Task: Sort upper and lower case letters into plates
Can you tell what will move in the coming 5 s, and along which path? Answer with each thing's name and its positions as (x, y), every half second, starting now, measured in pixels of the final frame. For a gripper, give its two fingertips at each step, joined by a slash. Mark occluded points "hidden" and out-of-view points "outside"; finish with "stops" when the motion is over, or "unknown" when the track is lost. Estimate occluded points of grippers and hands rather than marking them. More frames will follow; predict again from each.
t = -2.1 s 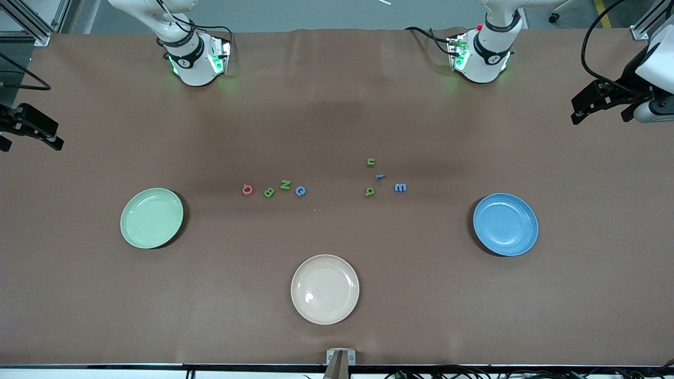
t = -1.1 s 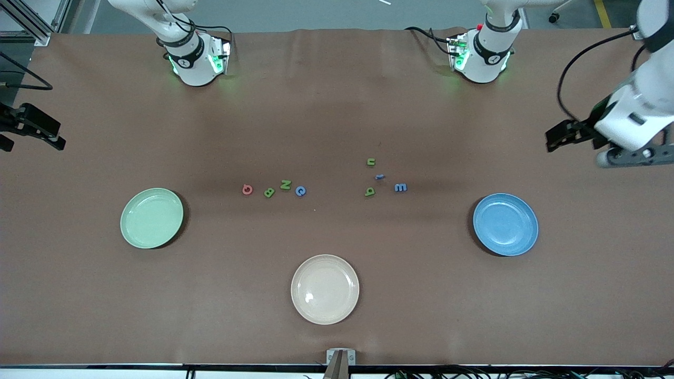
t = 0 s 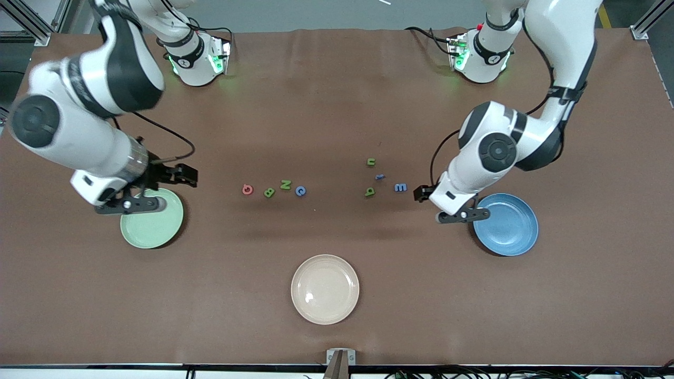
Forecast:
robot's left gripper: (419, 200)/(448, 197) (395, 199)/(419, 198) (390, 194)/(411, 192) (393, 191)/(412, 189) (391, 190)/(409, 188) (394, 190)/(406, 188) (414, 203)/(425, 201) (468, 223)/(480, 219) (497, 229)/(510, 225) (474, 231)/(502, 225) (417, 221)/(443, 218)
robot's right gripper: (160, 187)/(195, 184) (201, 195)/(230, 192) (229, 190)/(256, 189) (231, 187)/(257, 186) (236, 189)/(255, 189) (240, 191)/(251, 191) (240, 193)/(250, 192) (188, 202)/(198, 201) (147, 204)/(158, 202) stops

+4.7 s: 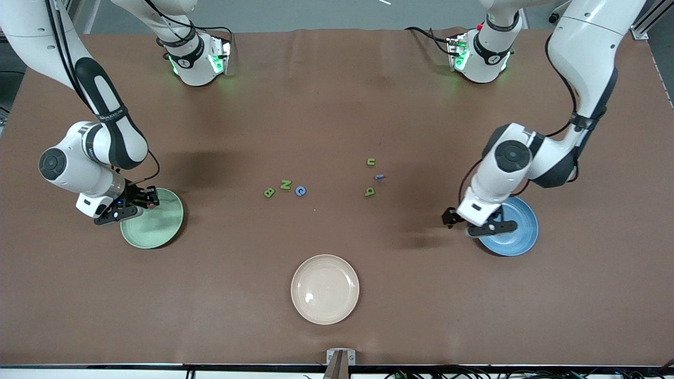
green letter B: (269, 193) (269, 193) (269, 193) (269, 193) (269, 193) (269, 193) (269, 193) (269, 193) (269, 193) (269, 193) (251, 197)
robot's left gripper: (449, 227)/(478, 223) (392, 215)/(417, 211) (362, 209)/(384, 201) (355, 203)/(377, 195) (356, 203)/(376, 195) (357, 202)/(376, 195) (361, 202)/(378, 193) (361, 200)/(376, 193) (362, 199)/(376, 191) (364, 197)/(373, 192) (390, 210)/(399, 204)
robot's right gripper: (147, 206)/(156, 203) (145, 206)/(160, 201) (131, 205)/(158, 197) (180, 187)/(209, 188) (231, 175)/(257, 185) (253, 179)/(275, 193) (259, 182)/(278, 195) (264, 183)/(278, 192) (264, 186)/(276, 194) (269, 189)/(274, 193) (255, 191)/(261, 195)

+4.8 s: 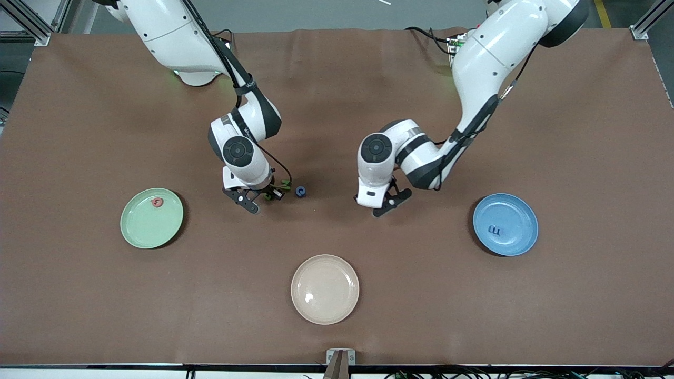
green letter B: (269, 193) (225, 203) (182, 212) (165, 218) stops
robot's left gripper: (370, 202)/(379, 196) (430, 225)/(440, 219) (493, 235)/(504, 231) (498, 230)/(518, 223) (460, 218)/(488, 208) (406, 197)/(432, 187) (366, 182)/(391, 178) (360, 182)/(382, 180) (366, 177)/(387, 176) (369, 179)/(388, 177) (372, 178)/(389, 177)
robot's right gripper: (268, 191)/(273, 195) (212, 195)/(219, 198) (160, 209)/(168, 208) (161, 215)/(169, 214) (163, 216)/(172, 214) (144, 210)/(172, 204) (198, 181)/(228, 183) (242, 177)/(271, 179) (265, 180)/(291, 182) (270, 180)/(296, 183) (275, 182)/(292, 184)

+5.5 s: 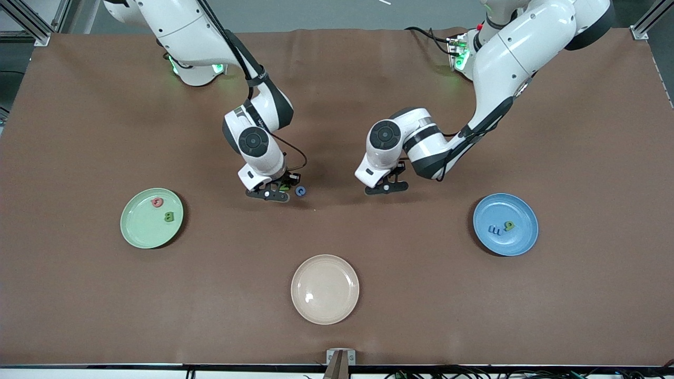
green letter N: (285, 184) (270, 190) (227, 200) (181, 210) (147, 217) stops
robot's left gripper: (373, 177)/(388, 175) (374, 177)/(385, 175) (376, 177)/(383, 175) (382, 183)/(390, 182) (404, 198)/(412, 196) (433, 210)/(441, 207) (468, 223)/(476, 221) (492, 228)/(500, 226) (498, 228)/(507, 226) (498, 230)/(507, 228) (493, 234)/(517, 228)
robot's right gripper: (279, 183)/(289, 185) (266, 187)/(275, 189) (183, 208)/(194, 207) (144, 216)/(154, 214) (141, 217)/(151, 214) (140, 215)/(149, 212) (136, 217)/(153, 211) (146, 208)/(173, 205) (199, 188)/(228, 193) (254, 181)/(282, 186) (281, 188)/(307, 191)

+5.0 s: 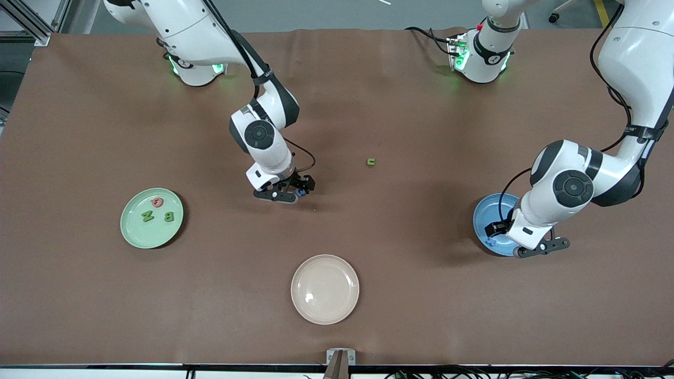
blue letter G: (300, 191) (300, 191) (300, 191) (300, 191) hidden hidden hidden hidden hidden (157, 231) (157, 231)
robot's left gripper: (493, 234)/(518, 228) (478, 229)/(508, 221) (453, 209)/(481, 199) (416, 189)/(441, 177) (378, 178)/(399, 162) (374, 173)/(390, 156) (368, 166)/(380, 149) (369, 165)/(378, 150) (369, 166)/(377, 152) (370, 169)/(378, 155) (370, 167)/(375, 159)
robot's right gripper: (282, 188)/(307, 191) (288, 191)/(308, 194) (296, 192)/(307, 193) (297, 192)/(307, 193) (261, 197)/(271, 198) (192, 214)/(203, 213) (152, 222)/(163, 219) (148, 231)/(158, 228) (150, 233)/(160, 229) (150, 233)/(161, 230) (136, 228)/(163, 222)

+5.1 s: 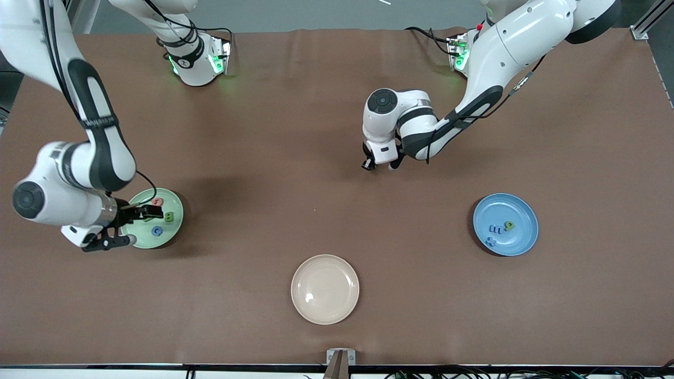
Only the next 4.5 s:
robot's left gripper: (371, 167)/(374, 161) (386, 192)/(389, 186) (426, 220)/(430, 213) (462, 232)/(468, 226) (493, 237)/(499, 231) (504, 231)/(510, 226) (497, 231)/(511, 220) (499, 241)/(526, 224) (525, 247)/(559, 234) (533, 237)/(571, 226)
robot's right gripper: (133, 222)/(161, 216) (93, 171)/(127, 169) (41, 138)/(82, 138) (25, 139)/(68, 140) (14, 143)/(58, 145) stops

